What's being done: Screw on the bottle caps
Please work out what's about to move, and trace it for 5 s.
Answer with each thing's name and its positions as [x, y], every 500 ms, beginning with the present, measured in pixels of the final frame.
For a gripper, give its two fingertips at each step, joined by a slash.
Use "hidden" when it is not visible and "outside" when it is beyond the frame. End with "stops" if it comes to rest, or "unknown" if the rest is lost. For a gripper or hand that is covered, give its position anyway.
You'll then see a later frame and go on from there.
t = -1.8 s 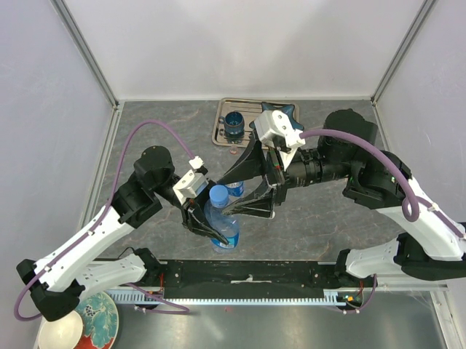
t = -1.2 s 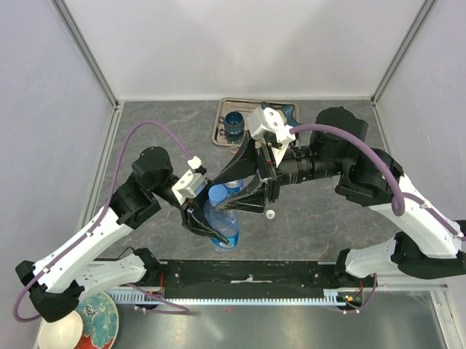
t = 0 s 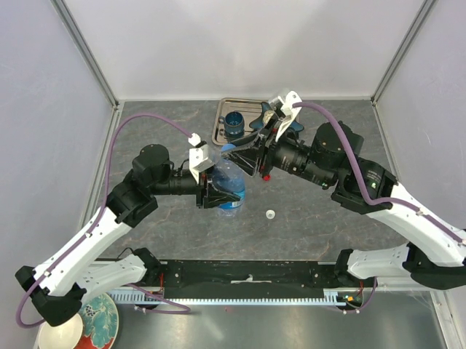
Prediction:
water bottle with blue cap: [229, 182] [221, 173] [226, 181] [223, 203] [218, 222] [218, 222] [221, 217] [224, 209] [222, 183] [218, 177] [218, 174]
robot's left gripper: [239, 188]/[240, 198] [225, 171]/[230, 179] [233, 181]/[236, 191] [235, 220]/[230, 231] [230, 232]/[223, 242] [230, 231]/[223, 242] [230, 231]/[223, 241] [235, 216]/[230, 227] [232, 184]/[234, 194] [225, 180]/[229, 188] [225, 174]/[229, 183]
robot's right gripper: [224, 150]/[230, 143] [220, 140]/[230, 138] [222, 145]/[247, 132] [239, 192]/[243, 157] [227, 215]/[221, 183] [215, 213]/[210, 187] [213, 207]/[210, 194] [218, 189]/[219, 177] [218, 152]/[225, 145] [216, 140]/[228, 139] [215, 141]/[243, 128]

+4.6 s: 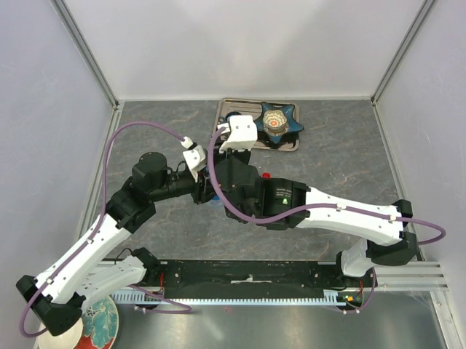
water bottle with blue cap: [217, 175] [218, 173] [215, 212] [212, 218] [210, 220] [209, 220] [210, 217] [215, 188] [216, 175] [216, 184] [222, 202]
robot's left gripper: [225, 179]/[230, 187] [226, 175]/[230, 184] [228, 221]/[221, 232] [224, 228]/[217, 238] [223, 229]/[215, 240] [222, 231]/[214, 241] [223, 229]/[216, 240] [228, 185]/[230, 195] [222, 180]/[226, 188] [224, 182]/[227, 190] [228, 209]/[225, 218]
robot's right gripper: [215, 139]/[228, 139] [229, 147]/[256, 127] [237, 219]/[239, 180] [219, 212]/[214, 179] [208, 212]/[201, 184] [203, 205]/[199, 189] [202, 199]/[200, 187] [205, 151]/[211, 143] [224, 140]/[233, 138] [229, 143]/[245, 139] [234, 169]/[248, 144]

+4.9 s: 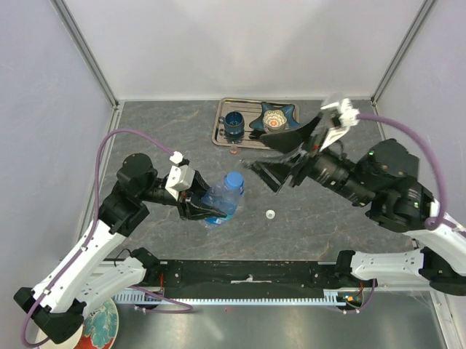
water bottle with blue cap: [222, 201] [218, 204] [214, 208] [203, 205] [180, 192] [157, 179] [151, 175] stops
robot's left gripper: [228, 206]/[226, 215] [224, 222]/[218, 231] [224, 217]/[220, 227] [218, 195]/[215, 229] [125, 148]/[156, 169] [121, 151]/[152, 174] [124, 150]/[153, 175] stops
robot's right gripper: [241, 159]/[257, 137] [218, 202]/[220, 176] [214, 202]/[214, 188] [202, 185]/[206, 172] [169, 169]/[175, 159] [136, 162]/[143, 154] [141, 161]/[148, 154] [139, 165]/[148, 156] [139, 171]/[153, 156] [137, 172]/[153, 156] [139, 165]/[156, 145]

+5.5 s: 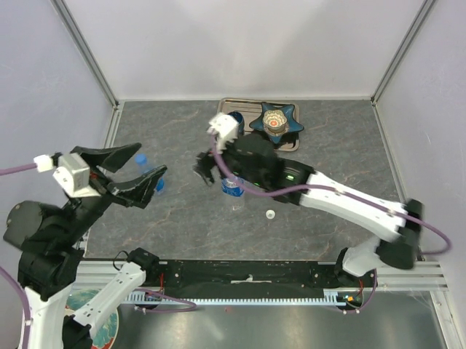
robot's left gripper: [145, 143]/[167, 164] [243, 148]/[252, 167] [282, 171]/[286, 194] [280, 196]/[282, 208] [275, 209]/[277, 219] [273, 200]/[275, 213] [271, 202]/[272, 215] [272, 204]/[273, 212] [271, 209]/[272, 216] [274, 211]/[274, 211] [280, 150]/[280, 150]
robot's right gripper: [196, 165]/[216, 146] [316, 146]/[316, 146] [326, 155]/[355, 159] [381, 156]/[388, 159] [375, 158]/[390, 165] [366, 159]/[382, 165] [365, 159]/[381, 165] [363, 160]/[378, 166] [363, 160]/[378, 166] [365, 159]/[378, 164] [355, 151]/[366, 159]

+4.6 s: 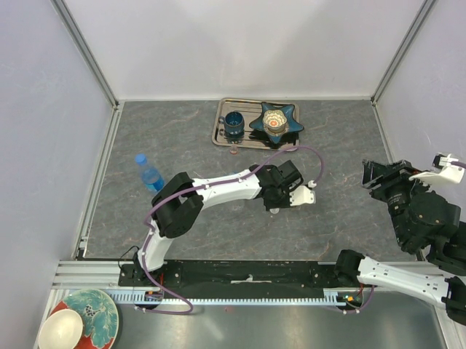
white bottle cap: [275, 209] hidden [248, 132] [239, 137] [242, 142] [243, 142] [242, 143] hidden hidden hidden hidden
robot's left gripper: [276, 207]/[276, 207] [267, 134]/[267, 134] [252, 130]/[252, 130] [238, 133]/[238, 133] [242, 138]/[242, 138] [244, 137]/[244, 137] [243, 138]/[243, 138] [216, 119]/[241, 149] [226, 164]/[239, 188] [228, 173]/[240, 191] [226, 172]/[239, 189]
robot's right gripper: [364, 158]/[377, 163] [344, 150]/[355, 158] [266, 133]/[277, 142] [247, 122]/[247, 131] [239, 124]/[236, 131] [238, 128]/[236, 132] [237, 131]/[236, 134] [265, 129]/[267, 131] [327, 136]/[330, 138] [332, 140]/[336, 142] [332, 141]/[336, 143]

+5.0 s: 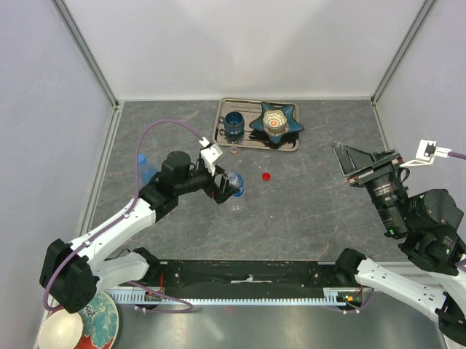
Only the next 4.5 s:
clear bottle with blue label: [233, 191] [233, 191] [234, 192] [235, 205] [236, 225] [233, 228] [234, 223] [236, 224] stops
robot's left gripper: [226, 172]/[239, 189] [226, 167]/[240, 184] [231, 177]/[239, 187] [240, 181]/[243, 191] [258, 219]/[259, 230] [256, 220]/[258, 239] [254, 216]/[256, 240] [238, 202]/[238, 227] [227, 192]/[220, 215] [229, 204]/[218, 225]
robot's right gripper: [332, 141]/[335, 143] [330, 143]/[333, 145] [329, 144]/[333, 146] [328, 144]/[332, 146] [328, 145]/[332, 147] [329, 146]/[333, 147] [329, 146]/[333, 148] [329, 145]/[333, 147] [319, 145]/[324, 147] [321, 144]/[325, 145]

